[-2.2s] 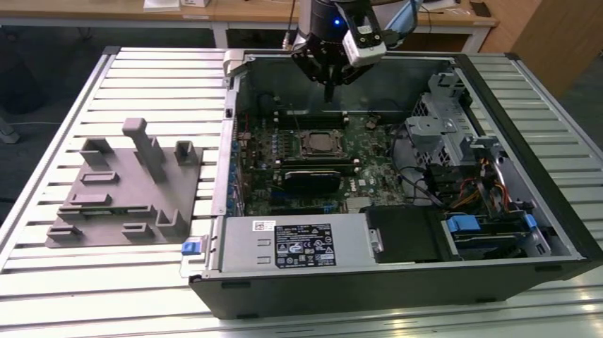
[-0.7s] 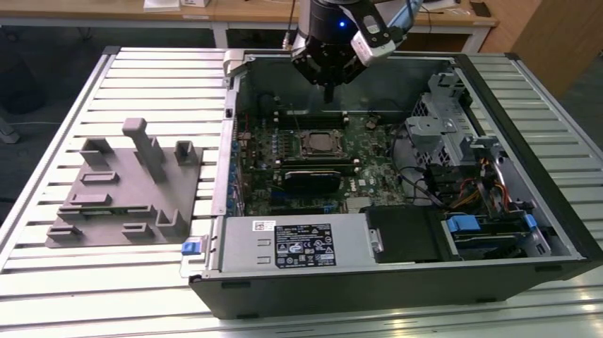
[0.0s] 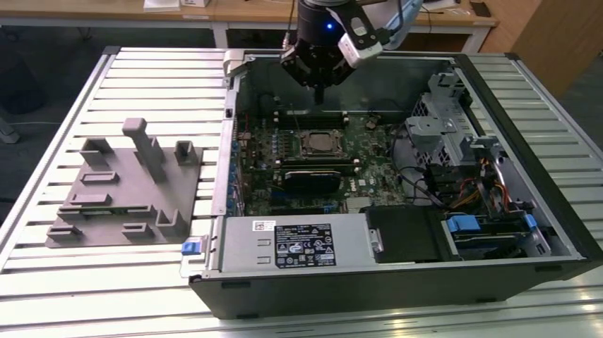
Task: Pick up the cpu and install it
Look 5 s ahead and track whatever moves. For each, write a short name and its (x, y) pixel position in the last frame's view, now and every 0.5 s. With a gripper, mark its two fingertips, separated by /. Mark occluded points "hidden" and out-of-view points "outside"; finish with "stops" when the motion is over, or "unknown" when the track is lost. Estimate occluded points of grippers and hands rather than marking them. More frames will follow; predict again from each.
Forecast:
gripper: (317, 108)/(316, 108) (314, 110)/(314, 110) (314, 111)/(313, 111) (313, 112)/(313, 112) (310, 112)/(310, 112) (310, 112)/(309, 112) (309, 112)/(308, 112) (307, 112)/(307, 112) (303, 112)/(303, 112) (300, 114)/(300, 114) (295, 118)/(294, 118)

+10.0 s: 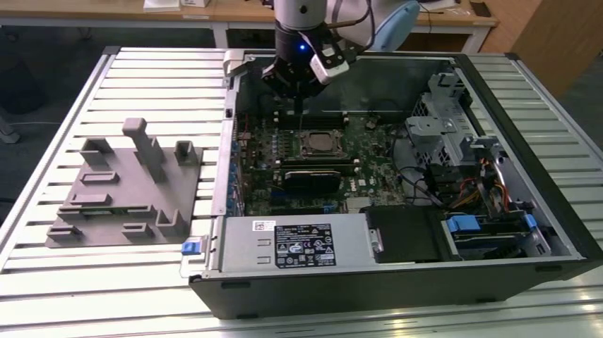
thin metal CPU socket lever: (301, 118) (303, 118) (311, 121) (317, 123) stops
gripper: (298, 116)/(298, 116) (300, 116)/(300, 116) (302, 116)/(302, 116) (303, 116)/(303, 116) (304, 116)/(304, 116) (305, 116)/(305, 116) (306, 116)/(306, 116) (307, 116)/(307, 116) (308, 114)/(307, 114) stops

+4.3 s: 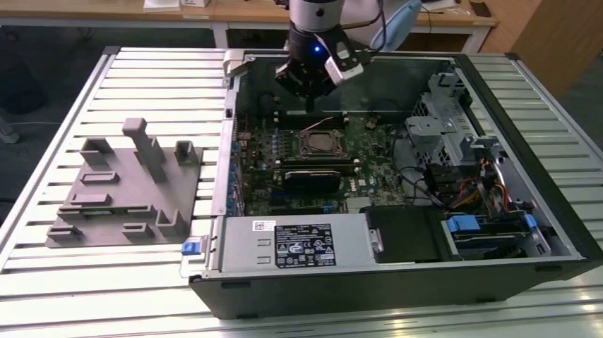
gripper: (309, 114)/(309, 114) (312, 114)/(311, 114) (313, 116)/(313, 116) (315, 119)/(315, 119) (316, 119)/(315, 119) (316, 119)/(315, 119) (316, 120)/(315, 120) stops

